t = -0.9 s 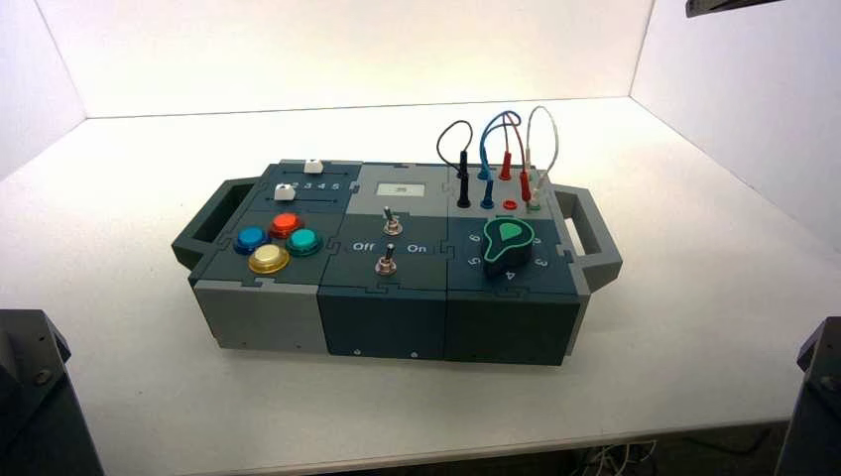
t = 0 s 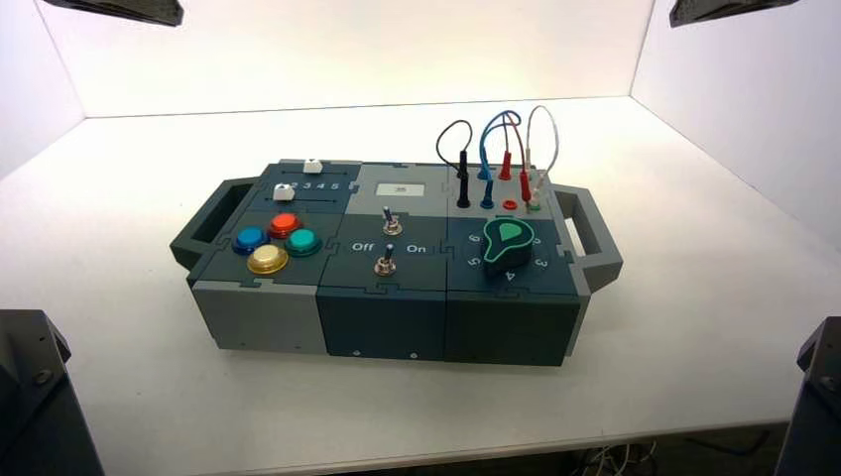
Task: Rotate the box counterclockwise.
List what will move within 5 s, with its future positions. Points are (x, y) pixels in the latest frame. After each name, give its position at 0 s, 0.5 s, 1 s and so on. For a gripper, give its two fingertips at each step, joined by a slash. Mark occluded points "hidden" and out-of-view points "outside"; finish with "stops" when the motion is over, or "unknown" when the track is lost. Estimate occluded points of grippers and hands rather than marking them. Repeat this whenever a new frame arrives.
robot's left gripper: (145, 18)/(146, 18) outside (223, 40)/(224, 40) (262, 65)/(262, 65) (295, 101)/(295, 101) (311, 128)/(311, 128) (312, 124)/(312, 124) (317, 133)/(317, 133) (315, 150)/(315, 150) (318, 156)/(318, 156) (321, 170)/(321, 170)
robot's right gripper: (699, 8)/(699, 8) (599, 94)/(600, 94) (567, 142)/(568, 142) (570, 178)/(571, 178) (564, 253)/(565, 253) (497, 312)/(498, 312) (483, 332)/(483, 332) (480, 357)/(481, 357) (471, 348)/(472, 348) (486, 360)/(486, 360) (488, 362)/(488, 362)

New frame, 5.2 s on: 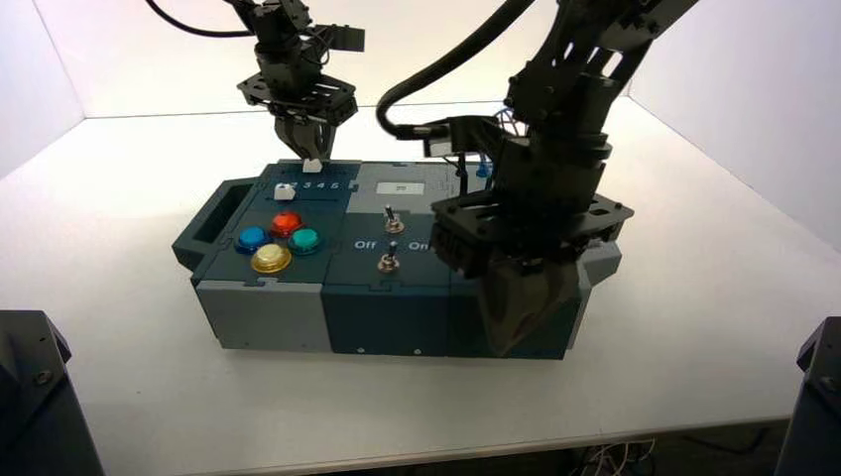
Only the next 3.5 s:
grey control box with buttons and wires: (396, 256) (398, 251) (397, 247) (394, 245) (390, 244) (387, 243) (381, 242) (374, 241)
robot's left gripper: (321, 171)/(321, 171) (322, 173)/(322, 173) (321, 177)/(321, 177) (321, 181)/(321, 181) (319, 181)/(319, 181) (312, 187)/(313, 187) (304, 192)/(304, 192) (299, 186)/(299, 186)
robot's right gripper: (496, 356)/(496, 356) (512, 324)/(512, 324) (525, 299)/(525, 299) (530, 276)/(530, 276) (520, 266)/(521, 266) (527, 244)/(528, 244) (519, 224)/(520, 224) (512, 212)/(512, 212)

